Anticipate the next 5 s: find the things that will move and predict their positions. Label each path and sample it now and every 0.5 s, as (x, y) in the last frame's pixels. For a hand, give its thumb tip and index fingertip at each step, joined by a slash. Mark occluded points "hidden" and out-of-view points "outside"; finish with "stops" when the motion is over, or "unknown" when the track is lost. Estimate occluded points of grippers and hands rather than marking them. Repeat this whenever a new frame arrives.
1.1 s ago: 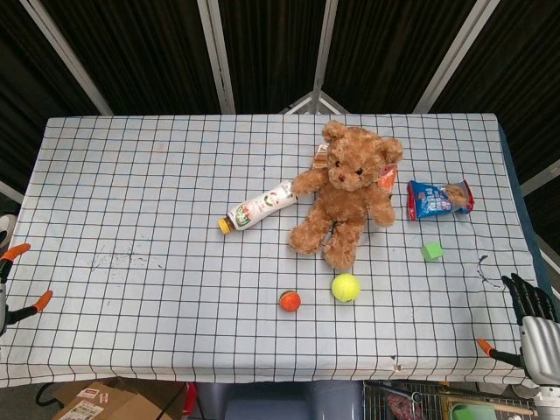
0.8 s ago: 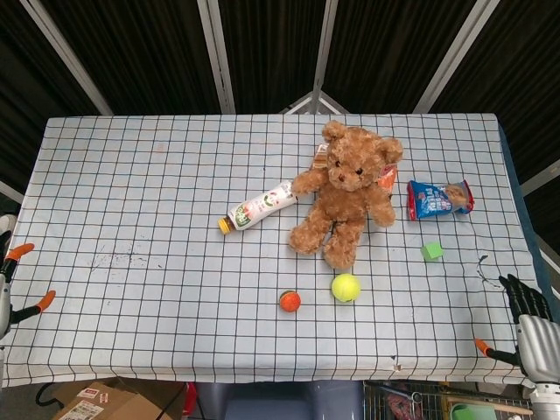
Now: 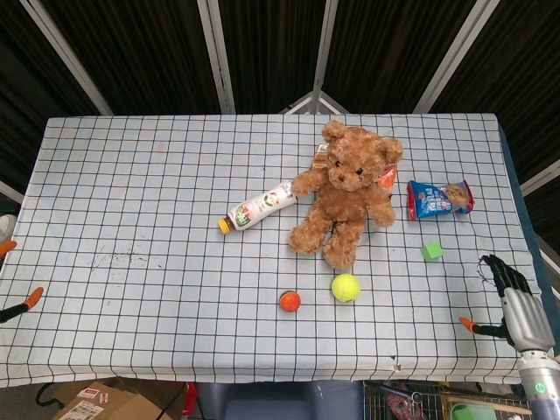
left robot hand: (41, 289)/(16, 243) (39, 283)/(14, 239) (39, 278)/(11, 235) (37, 274)/(9, 232) stops
right robot hand: (461, 318)/(483, 257) (434, 267)/(455, 212) (410, 243)/(431, 197) (389, 234)/(408, 196) (378, 229)/(397, 196) (372, 225)/(391, 197) (369, 220)/(387, 202) (368, 217)/(386, 204) (370, 217)/(387, 205) (374, 219)/(392, 209) (375, 220)/(393, 210)

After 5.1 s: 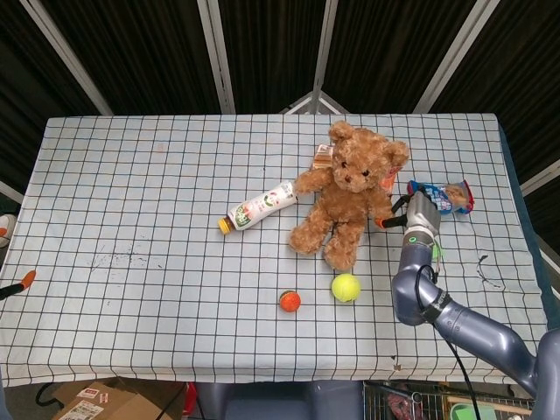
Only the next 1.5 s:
right robot hand: (375, 220)/(393, 210) (374, 218)/(393, 198) (383, 227)/(410, 188) (401, 239)/(431, 196)

